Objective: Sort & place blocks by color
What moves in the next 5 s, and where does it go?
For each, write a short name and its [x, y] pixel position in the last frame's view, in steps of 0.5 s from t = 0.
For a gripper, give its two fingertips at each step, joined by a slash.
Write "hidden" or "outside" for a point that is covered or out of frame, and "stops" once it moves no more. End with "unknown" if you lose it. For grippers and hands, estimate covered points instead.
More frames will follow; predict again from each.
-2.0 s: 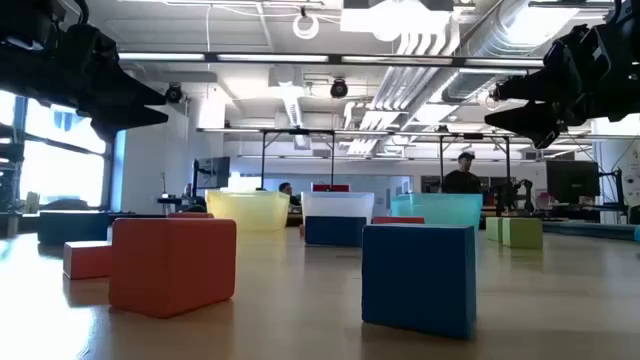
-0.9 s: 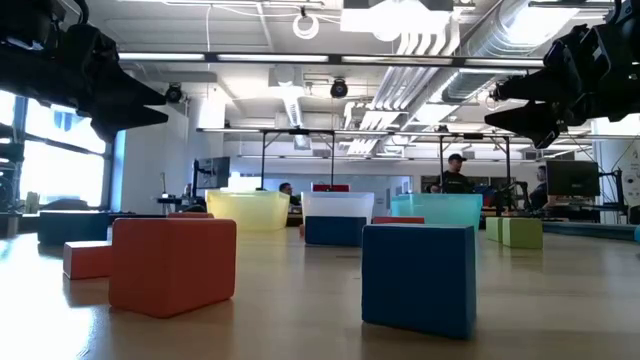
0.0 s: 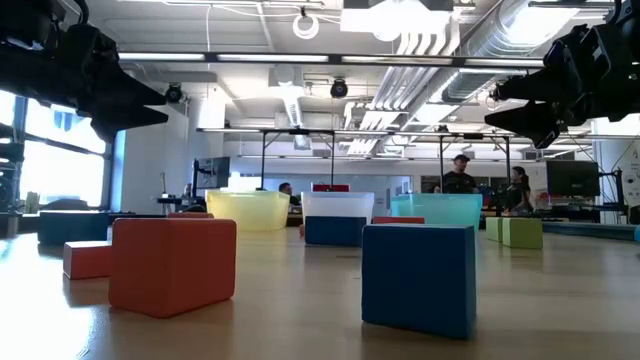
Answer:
robot's right gripper: [499, 97]/[487, 120] [499, 97]/[487, 120] [499, 97]/[487, 120] [499, 97]/[487, 120] [498, 90]/[486, 116] [492, 38]/[487, 73] [486, 9]/[491, 42] [465, 83]/[493, 108] [468, 162]/[510, 174] [485, 215]/[532, 218] [504, 242]/[530, 241]

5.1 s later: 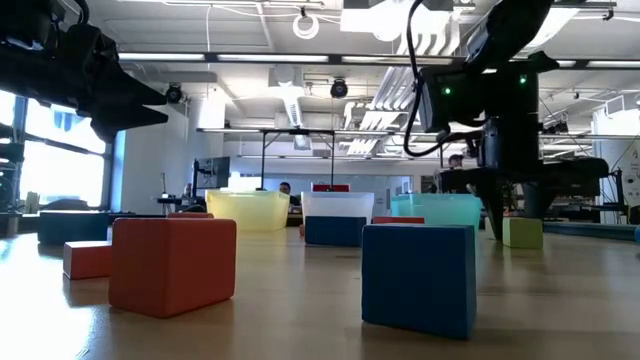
green block: [501, 229] [491, 206] [434, 152] [433, 166] hidden hidden hidden hidden hidden hidden hidden
flat blue block: [134, 233] [134, 233] [134, 233] [134, 233] [134, 233] [134, 233] [134, 233] [134, 233] [147, 219] [164, 202] [225, 165]
robot's left gripper: [168, 119]/[167, 104] [168, 95]/[168, 79] [187, 97]/[190, 86] [185, 117]/[184, 114] [145, 130]/[128, 126] [139, 162]/[110, 162] [146, 196]/[114, 199] [149, 223]/[116, 226] [140, 240]/[118, 242] [160, 219]/[150, 220] [237, 164]/[235, 166]
robot's right gripper: [505, 241]/[522, 241] [477, 214]/[491, 215] [426, 158]/[436, 162] [433, 165]/[442, 168] [429, 197]/[438, 199] [425, 196]/[438, 201] [418, 160]/[428, 166] [412, 132]/[422, 140] [405, 124]/[415, 133] [400, 117]/[410, 127] [399, 112]/[408, 124]

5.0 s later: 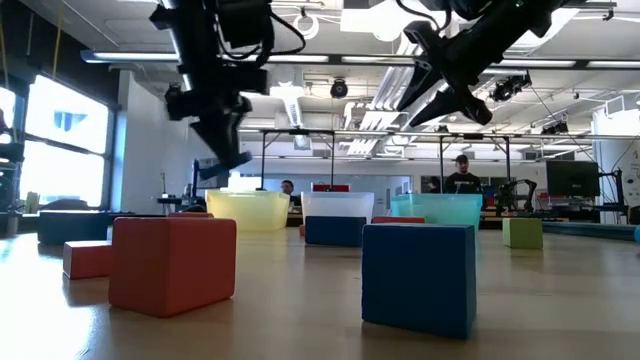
flat blue block: [225, 165] [247, 159] [246, 173] hidden hidden hidden hidden hidden hidden hidden hidden
red block: [398, 231] [398, 231] [398, 231] [398, 231] [398, 231] [398, 231] [398, 231] [400, 229] [404, 227] [387, 210] [365, 189]
robot's left gripper: [237, 164]/[235, 166] [253, 156]/[257, 156] [247, 177]/[254, 177] [246, 176]/[256, 176] [248, 142]/[252, 133] [222, 120]/[220, 106] [209, 112]/[210, 96] [205, 109]/[210, 93] [204, 109]/[210, 93] [206, 112]/[211, 98] [212, 112]/[213, 105]
robot's right gripper: [399, 112]/[408, 124] [399, 110]/[408, 122] [400, 107]/[409, 121] [407, 105]/[413, 118] [408, 103]/[407, 117] [399, 143]/[391, 148] [403, 196]/[390, 195] [410, 240]/[394, 235] [403, 238]/[402, 237] [349, 178]/[349, 178] [333, 146]/[333, 146]

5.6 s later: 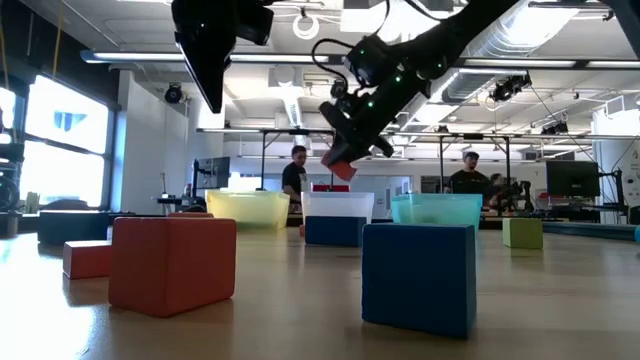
red block: [339, 165] [341, 180] hidden hidden hidden hidden hidden hidden hidden hidden hidden
thick blue block: [73, 228] [73, 228] [73, 228] [73, 228] [73, 228] [73, 228] [73, 228] [77, 228] [102, 214] [181, 166] [229, 150]
robot's left gripper: [217, 112]/[217, 109] [217, 112]/[215, 109] [206, 115]/[199, 110] [167, 143]/[148, 142] [111, 179]/[78, 178] [87, 201]/[48, 202] [91, 218]/[52, 221] [80, 238]/[51, 242] [106, 223]/[86, 226] [185, 171]/[177, 173] [238, 151]/[239, 152]
robot's right gripper: [328, 166]/[329, 166] [328, 179]/[332, 181] [328, 179]/[335, 183] [325, 161]/[332, 164] [323, 134]/[330, 137] [321, 128]/[328, 131] [320, 127]/[327, 131] [319, 126]/[326, 130] [320, 126]/[327, 131] [335, 127]/[343, 132] [354, 123]/[365, 127]

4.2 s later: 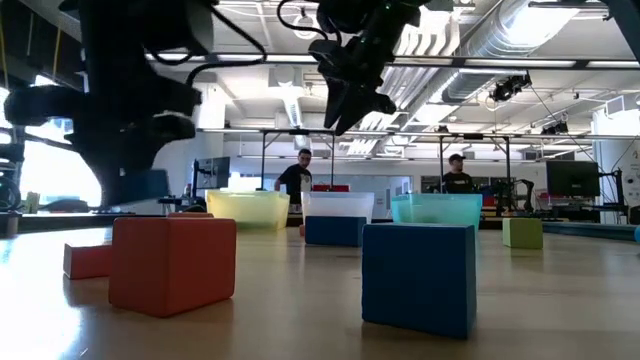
thick blue block: [136, 188] [211, 152] [241, 148] [258, 159] [256, 174] hidden hidden hidden hidden hidden hidden
robot's left gripper: [137, 200]/[122, 202] [210, 162]/[207, 164] [253, 145]/[255, 146] [254, 172]/[258, 174] [250, 182]/[256, 185] [249, 168]/[258, 170] [271, 128]/[280, 125] [279, 109]/[290, 103] [277, 106]/[288, 97] [275, 97]/[281, 85] [275, 93]/[280, 80]
robot's right gripper: [329, 130]/[336, 135] [335, 123]/[345, 129] [386, 124]/[398, 126] [453, 113]/[465, 112] [475, 111]/[487, 109] [467, 113]/[475, 110] [466, 110]/[470, 107] [577, 95]/[582, 98] outside outside outside

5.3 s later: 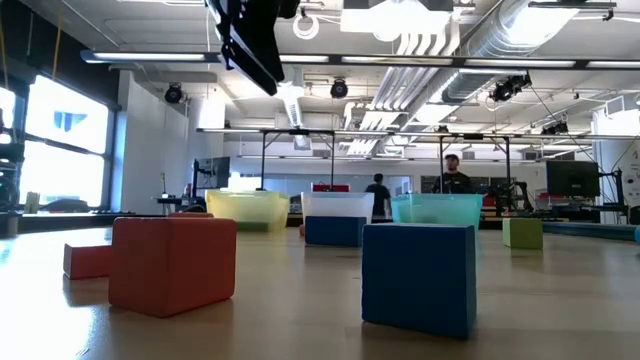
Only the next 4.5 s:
green block: hidden hidden hidden [448, 115] [430, 143] [428, 168] hidden hidden hidden hidden
robot's left gripper: [275, 94]/[281, 83] [275, 99]/[281, 90] [272, 107]/[280, 101] [269, 111]/[277, 107] [267, 114]/[276, 109] [253, 131]/[264, 125] [210, 169]/[218, 165] [176, 193]/[175, 192] [187, 194]/[177, 197] [188, 228]/[176, 234]
robot's right gripper: outside outside [533, 142]/[533, 142] [432, 121]/[433, 121] [421, 143]/[422, 143] [424, 192]/[424, 192] [428, 204]/[429, 204] [420, 197]/[424, 196] [400, 167]/[404, 167] [397, 162]/[400, 162]

